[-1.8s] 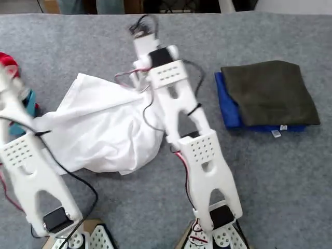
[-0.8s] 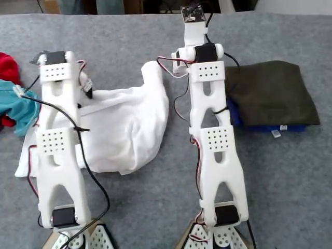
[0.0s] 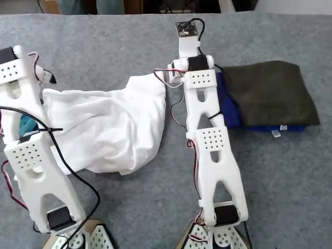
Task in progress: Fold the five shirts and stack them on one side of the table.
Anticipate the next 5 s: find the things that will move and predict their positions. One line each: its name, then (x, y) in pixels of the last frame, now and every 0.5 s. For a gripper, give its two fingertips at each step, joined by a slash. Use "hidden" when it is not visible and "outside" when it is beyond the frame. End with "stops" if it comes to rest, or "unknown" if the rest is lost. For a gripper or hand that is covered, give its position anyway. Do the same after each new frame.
white printed t-shirt: (94, 129) (94, 129) (94, 129) (94, 129) (94, 129) (94, 129) (94, 129) (93, 129) (83, 127) (67, 124) (63, 124)
teal shirt: (17, 106) (17, 106) (17, 106) (17, 106) (17, 106) (17, 106) (17, 106) (17, 106) (14, 107) (10, 110) (9, 110)
left gripper: (55, 83)/(41, 103) (59, 79)/(51, 99) (59, 75)/(51, 95) (57, 75)/(50, 94) (57, 81)/(51, 97) (57, 87)/(51, 101) (55, 90)/(51, 101) (50, 92)/(47, 98) (27, 92)/(25, 97) outside outside
right gripper: (175, 79)/(189, 79) (175, 79)/(189, 79) (175, 79)/(189, 79) (175, 79)/(189, 79) (175, 79)/(189, 79) (175, 79)/(189, 79) (175, 79)/(189, 79) (175, 79)/(189, 79) (170, 81)/(184, 80) (141, 94)/(153, 90) (115, 115)/(125, 109)

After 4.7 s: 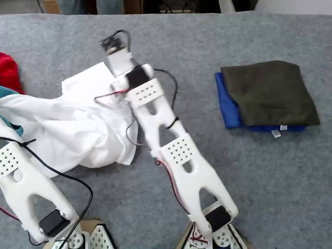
white printed t-shirt: (63, 124) (63, 124) (72, 125) (84, 130) (91, 134) (91, 134) (91, 134) (91, 134) (91, 133) (93, 119) (96, 104)
left gripper: outside outside (11, 89)/(8, 95) (25, 89)/(22, 94) (33, 89)/(30, 94) (34, 90)/(31, 95) (36, 91)/(32, 96) (36, 91)/(32, 96) (36, 91)/(32, 96) (40, 72)/(36, 77) (45, 54)/(41, 58)
right gripper: (119, 105)/(130, 99) (113, 122)/(122, 116) (131, 110)/(140, 105) (156, 136)/(163, 132) (167, 136)/(175, 132) (149, 101)/(162, 97) (144, 96)/(154, 93) (145, 95)/(152, 93) (146, 94)/(150, 92) (151, 64)/(155, 62) (156, 34)/(161, 32)

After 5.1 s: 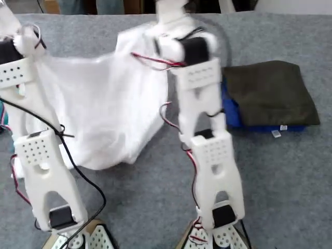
white printed t-shirt: (96, 101) (128, 70) (156, 130) (133, 112) (123, 93) (126, 102) (130, 115) (129, 121) stops
left gripper: (46, 50)/(41, 54) (3, 45)/(0, 48) (8, 138)/(7, 144) (38, 75)/(31, 74) (43, 52)/(39, 53) (61, 83)/(57, 85) (73, 125)/(69, 126) (61, 137)/(56, 139) (61, 145)/(57, 147) (61, 147)/(56, 149) (60, 149)/(56, 151)
right gripper: (157, 28)/(162, 26) (233, 1)/(239, 1) (294, 5)/(303, 4) (187, 3)/(192, 1) (174, 5)/(179, 4) (172, 40)/(177, 39) (174, 89)/(178, 87) (181, 104)/(186, 102) (190, 130)/(195, 128) (196, 137)/(200, 136) (201, 142)/(206, 141)

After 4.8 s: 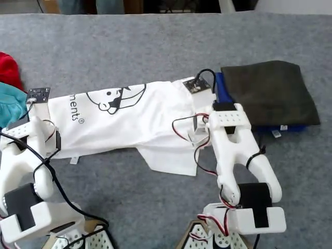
left gripper: (60, 148)/(56, 150) (59, 149)/(54, 151) (49, 145)/(43, 147) (51, 145)/(44, 147) (63, 148)/(55, 151) (62, 149)/(56, 151) (65, 152)/(56, 153) (65, 150)/(53, 151) (62, 146)/(50, 147) (63, 144)/(49, 145) (65, 144)/(49, 145)
right gripper: (199, 142)/(204, 141) (203, 141)/(209, 140) (199, 134)/(209, 132) (186, 126)/(197, 124) (178, 113)/(188, 111) (182, 110)/(193, 107) (182, 112)/(192, 109) (188, 109)/(198, 107) (189, 107)/(199, 105) (182, 110)/(192, 108) (178, 111)/(186, 108)

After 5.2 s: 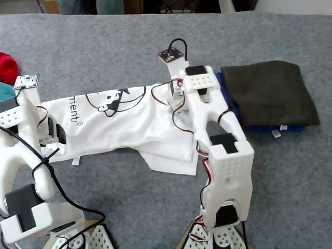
left gripper: (65, 144)/(49, 145) (65, 144)/(49, 145) (66, 145)/(50, 146) (64, 147)/(50, 148) (65, 156)/(52, 156) (66, 160)/(52, 161) (66, 160)/(52, 161) (66, 159)/(52, 160) (66, 159)/(52, 160) (67, 150)/(53, 152) (68, 123)/(57, 128)
right gripper: (177, 109)/(185, 106) (197, 101)/(203, 99) (197, 101)/(205, 100) (181, 108)/(189, 106) (159, 123)/(168, 120) (157, 139)/(165, 135) (154, 152)/(161, 148) (154, 145)/(161, 141) (161, 161)/(169, 157) (165, 161)/(174, 156) (182, 143)/(192, 139)

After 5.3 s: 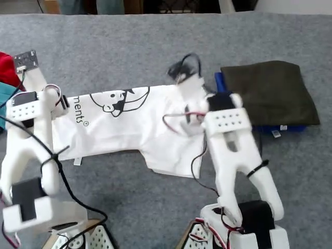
left gripper: (68, 107)/(60, 113) (69, 107)/(62, 112) (71, 103)/(65, 108) (67, 104)/(62, 108) (68, 108)/(61, 113) (70, 97)/(59, 106) (69, 111)/(59, 119) (66, 131)/(59, 137) (60, 138)/(53, 143) (53, 142)/(47, 147) (46, 147)/(40, 151)
right gripper: (191, 132)/(203, 129) (196, 120)/(205, 118) (201, 110)/(208, 108) (198, 108)/(206, 106) (200, 107)/(209, 106) (199, 107)/(211, 105) (185, 111)/(198, 108) (178, 111)/(189, 108) stops

